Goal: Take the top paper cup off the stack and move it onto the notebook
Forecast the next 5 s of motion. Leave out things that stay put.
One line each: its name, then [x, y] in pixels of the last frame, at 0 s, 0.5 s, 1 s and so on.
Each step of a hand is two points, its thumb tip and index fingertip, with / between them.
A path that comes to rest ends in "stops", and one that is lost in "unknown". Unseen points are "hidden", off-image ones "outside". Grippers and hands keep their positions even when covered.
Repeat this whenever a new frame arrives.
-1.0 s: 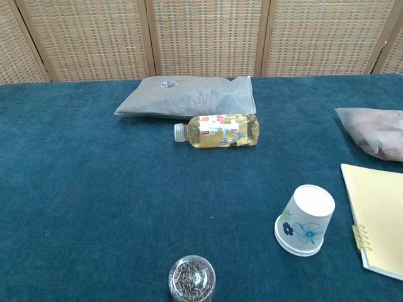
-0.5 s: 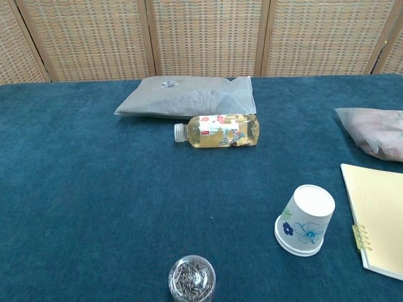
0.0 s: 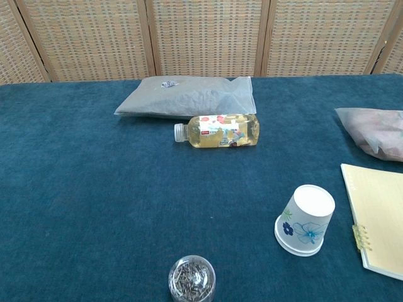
paper cup with blue flowers: [305, 220] [305, 220] [305, 220] [305, 220] [305, 220] [305, 220] [305, 220] [305, 220] [307, 220] [307, 217] [312, 210]
five-fingered robot hand: outside [402, 208]/[344, 124] [351, 233]/[294, 164] [322, 233]/[270, 178] [320, 221]/[272, 172] [326, 220]/[281, 175] [332, 223]/[289, 181] [334, 225]/[293, 184] [331, 223]/[300, 189] [331, 220]/[300, 187] [336, 212]/[304, 180]

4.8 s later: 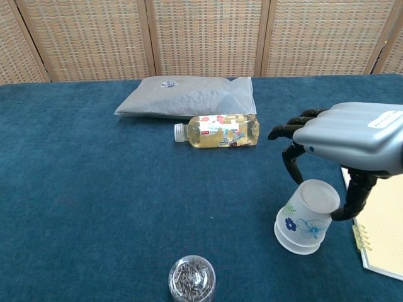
paper cup with blue flowers: [308, 213] [317, 204] [311, 193] [302, 163] [310, 131] [352, 133] [399, 143] [401, 174] [401, 194] stops
paper cup with green flowers: [305, 221] [312, 215] [307, 213] [302, 206] [307, 211] stops
five-fingered robot hand: [332, 216]/[302, 184] [341, 205]/[309, 175] [334, 191]/[300, 162] [324, 157]/[292, 130] [334, 123]/[303, 97] [376, 125]/[347, 101] [402, 138]/[402, 112] outside outside outside outside

